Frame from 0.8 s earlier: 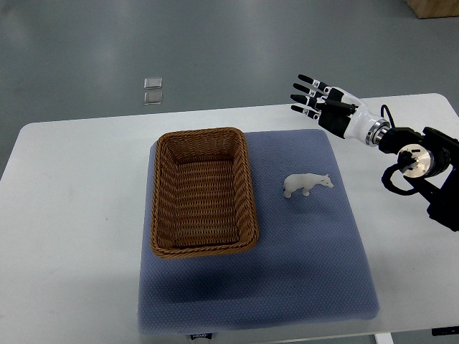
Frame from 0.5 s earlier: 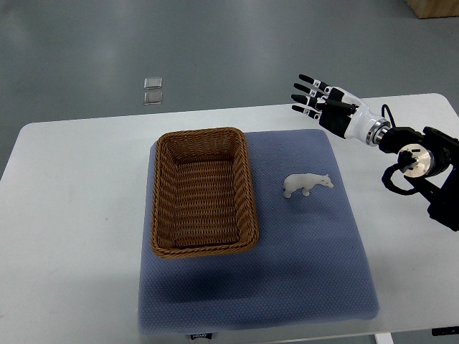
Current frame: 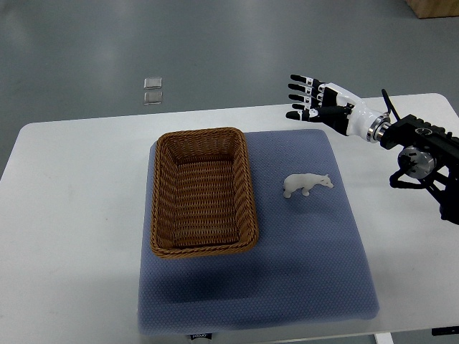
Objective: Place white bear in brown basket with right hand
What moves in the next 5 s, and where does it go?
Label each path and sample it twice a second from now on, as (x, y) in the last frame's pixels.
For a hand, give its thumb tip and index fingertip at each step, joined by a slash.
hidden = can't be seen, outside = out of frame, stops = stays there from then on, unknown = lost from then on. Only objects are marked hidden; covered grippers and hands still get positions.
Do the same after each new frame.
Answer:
white toy bear: (307, 184) (307, 184) (307, 184) (307, 184) (307, 184) (303, 179) (293, 164) (282, 150) (244, 164) (198, 185) (197, 185)
black and white robot hand: (287, 115)/(291, 77) (299, 158)/(281, 113) (303, 185)/(274, 136) (303, 196)/(274, 147) (302, 196)/(277, 160) (296, 187)/(276, 165) (286, 171)/(268, 154) (277, 156)/(260, 143) (261, 152)/(241, 118) (243, 150)/(218, 90) (253, 150)/(239, 92)

